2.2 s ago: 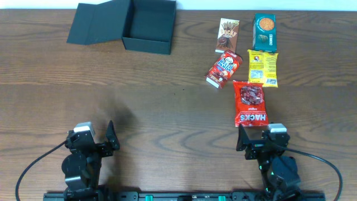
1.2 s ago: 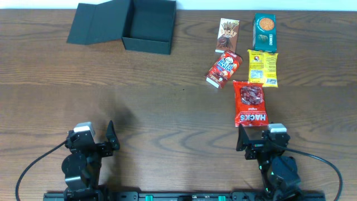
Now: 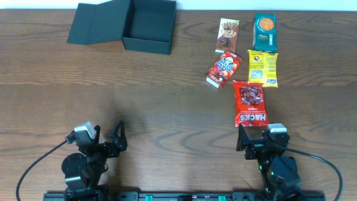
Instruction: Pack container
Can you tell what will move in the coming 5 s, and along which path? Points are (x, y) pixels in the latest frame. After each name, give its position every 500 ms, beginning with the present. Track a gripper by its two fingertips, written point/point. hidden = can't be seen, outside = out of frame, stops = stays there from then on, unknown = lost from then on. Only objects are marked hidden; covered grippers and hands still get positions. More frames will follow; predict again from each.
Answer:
dark green box with hinged lid: (126, 25) (126, 25) (126, 25) (126, 25) (126, 25) (126, 24) (126, 23) (126, 23) (126, 23) (128, 23) (143, 40)
robot's left gripper: (100, 127)/(122, 122) (102, 112)/(124, 111) (114, 69)/(133, 60) (137, 44)/(148, 24) (139, 48)/(148, 26) (139, 54)/(144, 32) (137, 47)/(145, 25) (137, 46)/(145, 24) (139, 47)/(142, 36) (140, 45)/(140, 44) (144, 60)/(144, 60)

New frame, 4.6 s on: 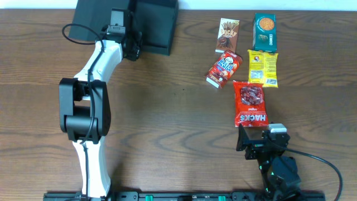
dark green box with hinged lid: (128, 23) (147, 44) (160, 62) (169, 76) (171, 75) (171, 75) (169, 75) (171, 72) (172, 70) stops
robot's left gripper: (140, 46)/(140, 46) (144, 67)/(144, 67) (136, 90)/(137, 90) (143, 88)/(144, 88) (137, 86)/(153, 87) (141, 77)/(146, 77) (142, 79)/(143, 79) (145, 74)/(145, 74) (136, 73)/(156, 72) (128, 9)/(156, 5) outside
robot's right gripper: (240, 124)/(269, 122) (240, 124)/(269, 122) (240, 124)/(269, 122) (240, 124)/(269, 122) (240, 124)/(269, 122) (240, 124)/(269, 122) (240, 124)/(269, 122) (240, 124)/(269, 122) (240, 124)/(269, 122) (240, 124)/(269, 122) (241, 116)/(270, 114)

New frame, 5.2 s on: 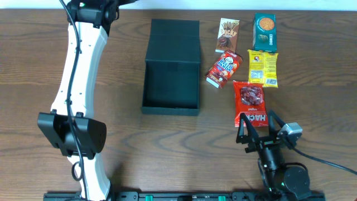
teal Chunkies cookie box: (264, 32) (264, 32) (264, 32) (264, 32) (264, 32) (264, 32) (264, 32) (261, 29) (242, 22) (189, 47) (174, 77)
robot's left gripper: outside outside outside outside (108, 7)/(135, 1) (107, 7)/(135, 1) (107, 7)/(135, 1) (107, 8)/(135, 1) (99, 10)/(126, 3) (64, 25)/(90, 12) (63, 28)/(88, 14)
robot's right gripper: (242, 113)/(267, 110) (276, 89)/(304, 97) (278, 17)/(310, 20) (256, 21)/(281, 22) (252, 36)/(275, 37) (255, 33)/(278, 34) (253, 41)/(272, 42) (254, 39)/(270, 39) (228, 23)/(246, 21) (177, 59)/(194, 57) (164, 91)/(180, 89)

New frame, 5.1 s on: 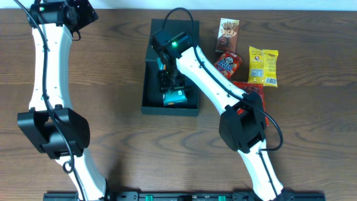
teal Chunkies cookie box: (172, 82) (175, 87) (176, 89) (176, 89) (178, 89) (182, 89) (186, 89) stops
brown Pocky box: (228, 35) (228, 35) (228, 35) (228, 35) (228, 35) (228, 35) (228, 35) (227, 35) (227, 35) (226, 35) (227, 27)
robot's right gripper: (165, 94)/(182, 92) (160, 97)/(186, 95) (163, 88)/(185, 83) (162, 82)/(162, 82) (166, 92)/(166, 92) (172, 90)/(172, 90) (186, 10)/(212, 4) (217, 30)/(240, 28) (219, 34)/(242, 37) (216, 38)/(233, 43) (218, 32)/(233, 35)

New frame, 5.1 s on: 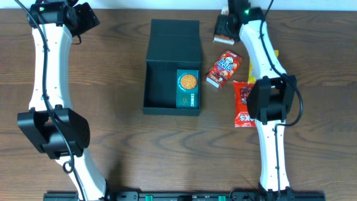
brown Pocky box: (228, 25) (189, 44) (171, 70) (165, 89) (161, 90) stops
red Hello Panda box: (224, 69) (224, 69) (224, 69) (224, 69) (224, 69) (224, 69) (224, 69) (223, 67) (223, 62) (222, 58) (204, 67)
robot's right gripper: (219, 26)/(234, 29) (176, 47)/(193, 47) (152, 85)/(170, 80) (155, 95)/(178, 91) (160, 89)/(182, 84) (188, 41)/(214, 41) (215, 42)/(237, 49) (214, 60)/(235, 73) (215, 68)/(229, 76) (212, 55)/(228, 60) (172, 77)/(189, 75)

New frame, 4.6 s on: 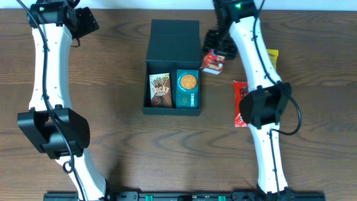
red Hello Panda box: (216, 55) (199, 71) (186, 84) (187, 86) stops
yellow snack packet: (263, 66) (263, 66) (263, 66) (263, 66) (263, 66) (263, 66) (263, 66) (263, 66) (239, 63) (209, 59) (185, 56)
robot's left gripper: (63, 37)/(89, 25) (63, 37)/(89, 25) (63, 37)/(89, 25) (63, 37)/(89, 25) (63, 37)/(89, 25) (63, 37)/(89, 25) (63, 38)/(89, 26) (104, 50)/(124, 41) (115, 51)/(132, 41) (115, 51)/(133, 41) (102, 51)/(118, 39)
robot's right gripper: (203, 55)/(219, 59) (171, 79)/(188, 77) (177, 89)/(194, 87) (176, 91)/(198, 90) (181, 49)/(211, 49) (270, 40)/(299, 46) (258, 53)/(281, 60) (259, 60)/(275, 71) (260, 65)/(260, 65) (244, 42)/(244, 42) (178, 59)/(178, 59)

